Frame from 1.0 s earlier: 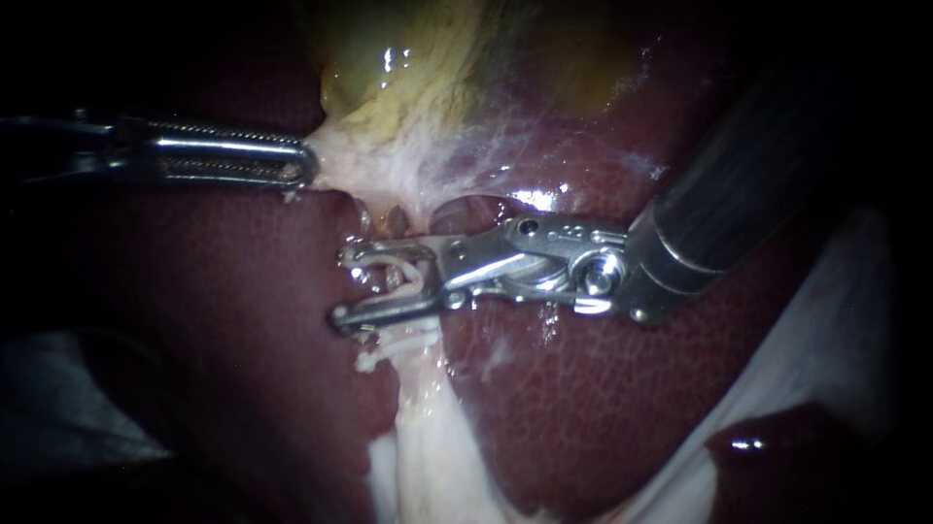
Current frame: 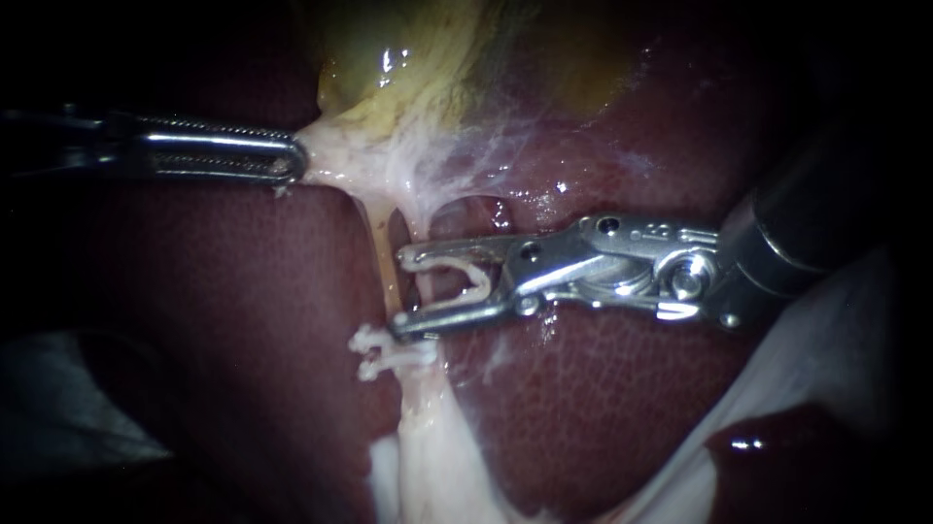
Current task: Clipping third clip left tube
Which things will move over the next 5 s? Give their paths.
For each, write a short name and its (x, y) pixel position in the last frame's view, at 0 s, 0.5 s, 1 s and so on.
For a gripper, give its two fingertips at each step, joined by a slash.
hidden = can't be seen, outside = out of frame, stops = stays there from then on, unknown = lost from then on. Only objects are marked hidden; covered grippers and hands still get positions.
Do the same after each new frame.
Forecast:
white surgical clip: (446, 285) (441, 272) (429, 262) (400, 271) (382, 275) (378, 283) (381, 288) (383, 289) (380, 292) (375, 292) (372, 291)
right gripper: (402, 256)/(394, 329) (401, 244)/(391, 314) (394, 236)/(380, 302) (358, 246)/(349, 308) (337, 249)/(327, 311) (330, 256)/(324, 322) (329, 260)/(331, 329) (329, 263)/(339, 330) (323, 273)/(329, 325) (317, 281)/(322, 314) (313, 287)/(318, 304)

